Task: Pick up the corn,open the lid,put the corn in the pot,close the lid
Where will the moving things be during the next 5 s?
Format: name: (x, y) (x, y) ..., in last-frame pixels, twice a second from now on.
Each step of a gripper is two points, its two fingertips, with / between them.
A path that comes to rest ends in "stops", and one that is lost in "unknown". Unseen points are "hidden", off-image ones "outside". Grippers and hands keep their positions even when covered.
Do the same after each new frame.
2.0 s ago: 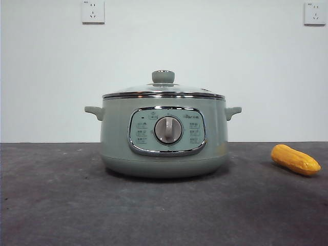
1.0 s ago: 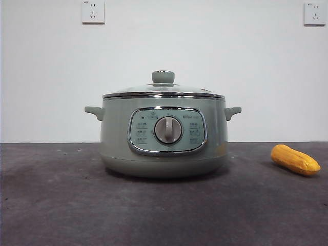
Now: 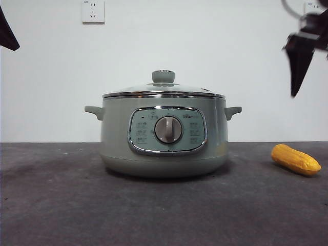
yellow corn cob: (296, 160) (296, 160) (300, 160) (312, 121) (327, 22) hidden hidden hidden hidden (280, 28) (187, 64)
glass pot lid with knob: (163, 89) (163, 89) (163, 89) (163, 89) (163, 89) (163, 89) (163, 89) (163, 88) (149, 74) (96, 40) (47, 38)
left gripper: (14, 50)/(19, 47) (25, 49)/(31, 45) (28, 49)/(34, 46) (62, 46)/(70, 39) (131, 50)/(148, 36) (147, 76)/(182, 63) (145, 85)/(182, 80) (153, 82)/(174, 81) (140, 64)/(161, 64) (88, 24)/(110, 26) (38, 21)/(61, 24)
right gripper: (293, 97)/(327, 103) (278, 145)/(324, 152) (286, 162)/(316, 160) (297, 163)/(320, 158) outside outside outside outside outside (276, 30)/(293, 28) (171, 77)/(194, 74)

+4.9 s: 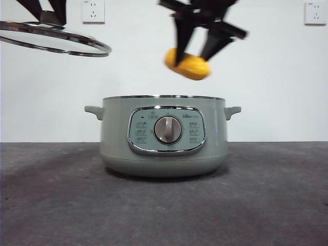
glass pot lid with knob: (51, 38) (38, 39) (37, 38) (42, 37) (78, 32) (124, 46) (153, 74) (160, 86) (163, 89) stops
left gripper: (42, 21)/(65, 24) (28, 22)/(51, 25) (26, 22)/(50, 24) (31, 20)/(56, 23) (66, 14)/(90, 15) (111, 28)/(136, 28) (141, 62)/(165, 61) (150, 78)/(172, 77) (153, 82)/(175, 81) (151, 83)/(184, 80) outside
right gripper: (176, 66)/(199, 63) (158, 104)/(180, 103) (149, 126)/(175, 127) (140, 106)/(184, 109) (177, 31)/(220, 36) outside outside outside outside outside outside

